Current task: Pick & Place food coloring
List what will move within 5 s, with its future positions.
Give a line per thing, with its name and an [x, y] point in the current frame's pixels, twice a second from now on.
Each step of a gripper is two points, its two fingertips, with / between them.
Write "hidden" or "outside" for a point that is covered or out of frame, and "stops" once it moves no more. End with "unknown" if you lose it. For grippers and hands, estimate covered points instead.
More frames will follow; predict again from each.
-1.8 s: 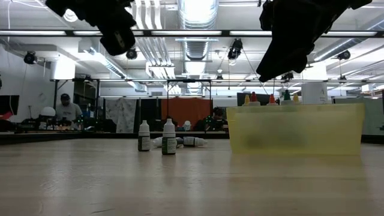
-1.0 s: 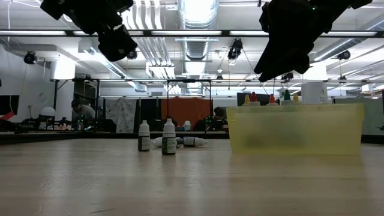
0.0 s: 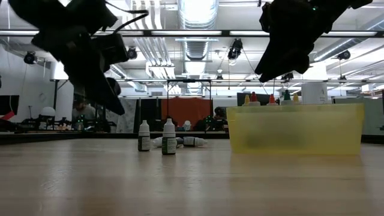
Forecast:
small white-capped food coloring bottle with dark label: [144, 136] [144, 136] [144, 136] [144, 136] [144, 136] [144, 136] [145, 135] [155, 122] [171, 84] [183, 29] [187, 5]
robot's left gripper: [120, 112]/[113, 101] [119, 127]/[113, 120] [125, 119]/[116, 113] [131, 136]/[123, 132] [141, 151]/[131, 150] [145, 151]/[137, 150] [146, 149]/[143, 148] [155, 136]/[153, 134] [169, 97]/[167, 96] [186, 36]/[185, 33] [191, 13]/[190, 10]
robot's right gripper: [256, 74]/[260, 81] [257, 75]/[260, 81] [256, 74]/[260, 81] [256, 75]/[260, 81] [257, 75]/[260, 81] [257, 75]/[260, 81] [257, 75]/[260, 81] [256, 75]/[260, 81] [238, 40]/[242, 49] outside/[235, 10] outside

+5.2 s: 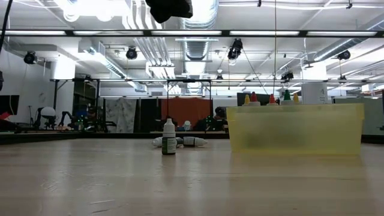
robot's left gripper: [190, 14]/[190, 11] [190, 15]/[189, 12] [189, 15]/[189, 12] [190, 15]/[189, 12] [190, 16]/[189, 13] [189, 16]/[189, 13] [189, 17]/[189, 14] [189, 17]/[189, 14] [189, 17]/[189, 14] [189, 17]/[189, 14] [187, 22]/[187, 18]
robot's right gripper: outside outside outside/[197, 2] outside/[195, 3] outside/[191, 7] outside/[189, 13] outside/[189, 11] outside/[189, 9] outside/[188, 6] [188, 3]/[188, 5] [189, 4]/[189, 6]

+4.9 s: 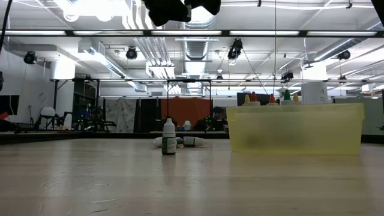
small white-capped food coloring bottle with dark label: [187, 8] [195, 10] [211, 9] [230, 8] [250, 23] [266, 59] [270, 84] [274, 110] hidden hidden hidden
robot's left gripper: [188, 20]/[188, 16] [182, 30]/[181, 21] [177, 27]/[176, 18] [172, 26]/[172, 17] [172, 27]/[172, 19] [171, 26]/[171, 23] [170, 26]/[170, 26] [167, 29]/[167, 29] stops
robot's right gripper: [188, 3]/[188, 6] [193, 7]/[193, 9] [203, 2]/[203, 4] [224, 0]/[224, 3] [246, 12]/[247, 15] [263, 56]/[263, 59] [275, 86]/[275, 87] [273, 103]/[273, 104] [268, 125]/[268, 126] [263, 131]/[263, 132] [265, 132]/[265, 134]

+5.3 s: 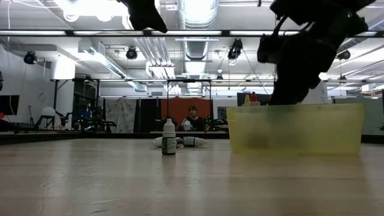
robot's left gripper: [166, 31]/[166, 31] [164, 32]/[164, 32] [163, 18]/[162, 18] [162, 26]/[162, 26] [157, 44]/[157, 44] [160, 41]/[160, 41] [157, 49]/[157, 49] stops
robot's right gripper: [265, 118]/[265, 121] [256, 79]/[255, 84] [234, 44]/[235, 52] [233, 42]/[234, 51] [219, 43]/[222, 52] [208, 55]/[212, 63] [202, 79]/[202, 84] [205, 107]/[204, 110] [201, 121]/[200, 122] [202, 133]/[202, 134] [201, 132]/[200, 133]

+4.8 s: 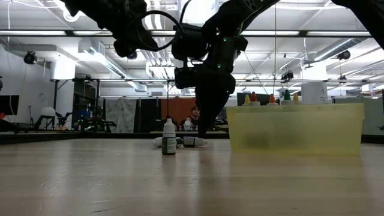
small white-capped food coloring bottle with purple label: [195, 142] [195, 142] [195, 142] [196, 137] [197, 128] [199, 112] [202, 66] [206, 35] [207, 27] [206, 21] [204, 15]
robot's left gripper: [158, 49]/[158, 49] [158, 50]/[158, 50] [159, 50]/[159, 50] [159, 51]/[159, 51] [159, 51]/[159, 51] [159, 50]/[159, 50] [163, 45]/[163, 45] [173, 24]/[173, 24] [182, 27]/[182, 18] [187, 20]/[187, 8] [196, 18]/[196, 6]
robot's right gripper: [201, 132]/[201, 133] [201, 138]/[200, 138] [202, 144]/[202, 144] [202, 144]/[202, 144] [201, 139]/[201, 139] [208, 113]/[208, 113] [211, 57]/[211, 57] [216, 34]/[216, 35] [218, 29]/[217, 30] [217, 24]/[217, 25] [214, 17]/[214, 18]

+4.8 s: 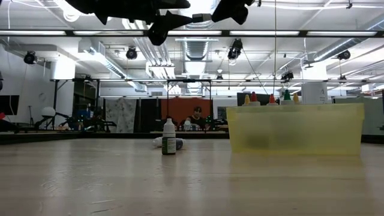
small white-capped food coloring bottle with purple label: [205, 17] [203, 12] [203, 12] [219, 24] [255, 41] [273, 67] [290, 94] hidden hidden hidden hidden
robot's left gripper: [193, 19]/[192, 7] [198, 23]/[198, 11] [199, 19]/[199, 6] [198, 13]/[197, 0] [198, 13]/outside [196, 14]/[194, 3] [186, 14]/[185, 3] [185, 16]/[184, 6] stops
robot's right gripper: [214, 19]/[214, 20] [213, 13]/[213, 14] [213, 14]/[213, 15] [227, 23]/[227, 24] [267, 36]/[267, 37] [294, 62]/[293, 63] [301, 83]/[301, 84] [308, 104]/[307, 105] [303, 112]/[303, 112] [303, 112]/[303, 112] [309, 110]/[308, 111]

